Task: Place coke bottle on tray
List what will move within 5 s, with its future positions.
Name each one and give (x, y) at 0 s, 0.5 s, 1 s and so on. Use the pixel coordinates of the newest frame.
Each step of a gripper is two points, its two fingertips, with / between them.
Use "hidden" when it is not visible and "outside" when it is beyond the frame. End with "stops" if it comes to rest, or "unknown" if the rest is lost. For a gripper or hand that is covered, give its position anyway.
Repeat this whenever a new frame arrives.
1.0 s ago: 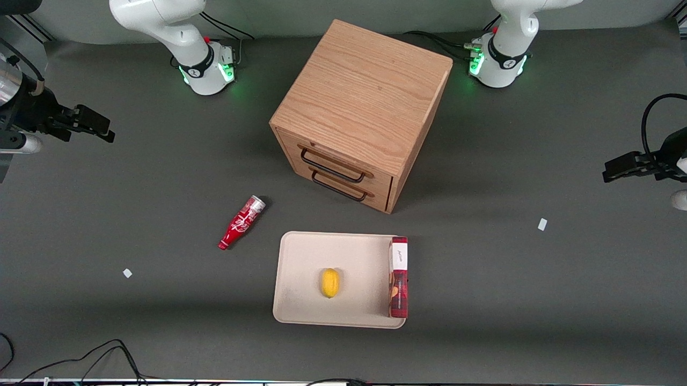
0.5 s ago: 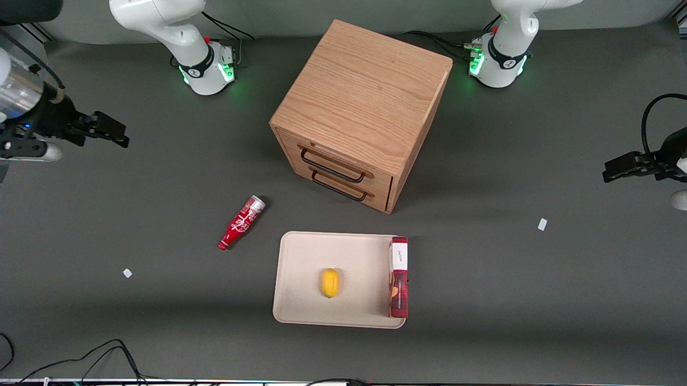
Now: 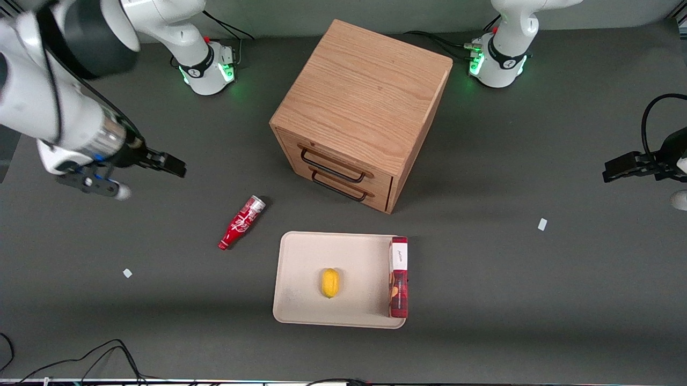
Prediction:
red coke bottle: (243, 222) (243, 222) (243, 222) (243, 222) (243, 224) (234, 228) (229, 241) (271, 264) (293, 277) (298, 280) (300, 280)
gripper: (149, 164)/(183, 173) (204, 194)/(230, 209) (222, 210)/(245, 225) (230, 217)/(251, 231) (239, 221)/(251, 230) (225, 225)/(240, 233) (221, 240)/(241, 245) (266, 270)/(286, 269) (287, 279)/(304, 278) (289, 281)/(307, 280) (283, 284)/(311, 283)

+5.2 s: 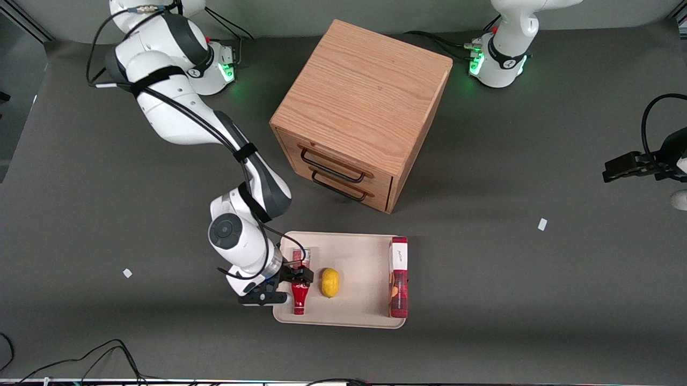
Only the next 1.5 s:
gripper: (279, 285)/(308, 284) (210, 255)/(244, 254) (130, 187)/(167, 187) (84, 139)/(121, 137)

